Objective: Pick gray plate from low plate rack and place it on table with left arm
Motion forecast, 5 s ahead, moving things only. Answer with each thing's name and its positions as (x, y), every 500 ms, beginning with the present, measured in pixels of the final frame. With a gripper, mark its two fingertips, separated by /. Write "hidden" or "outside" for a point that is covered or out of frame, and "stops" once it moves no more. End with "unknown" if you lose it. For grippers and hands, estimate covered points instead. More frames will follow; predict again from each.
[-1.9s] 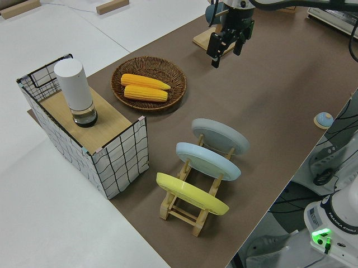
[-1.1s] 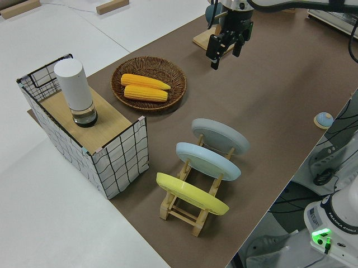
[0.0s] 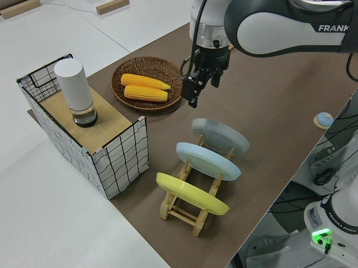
gray plate: (220, 137) (220, 137) (220, 137) (221, 136) (221, 135) (222, 134) (223, 128) (223, 120) (236, 104) (250, 87) (263, 71)
robot's left gripper: (213, 87)/(193, 105) (222, 97)/(202, 115) (225, 112)/(206, 129) (224, 120)/(206, 138) (221, 126)/(209, 138) (216, 130)/(214, 133) (217, 128)/(215, 130) (217, 115)/(215, 117) (222, 93)/(220, 95) (238, 78)/(235, 80) (255, 68)/(253, 71)

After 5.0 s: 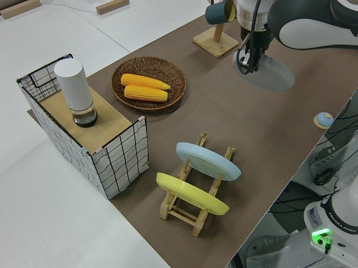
gray plate: (263, 71) (272, 72) (277, 73) hidden hidden hidden hidden (266, 117) stops
robot's left gripper: (255, 68)/(253, 71) (263, 74)/(261, 77) (266, 82)/(265, 85) (265, 98)/(263, 100) (261, 108)/(259, 110) (257, 113)/(256, 116) (258, 113)/(254, 118) (261, 105)/(246, 124) (257, 99)/(240, 119) (247, 82)/(228, 100) (240, 59)/(221, 76)

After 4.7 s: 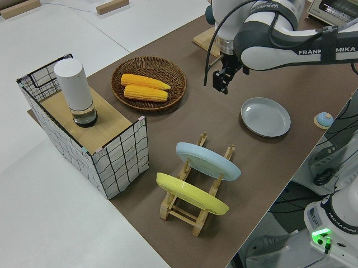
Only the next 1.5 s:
robot's left gripper: (244, 74)/(225, 92) (239, 55)/(219, 72) (236, 50)/(216, 65) (233, 51)/(216, 67)

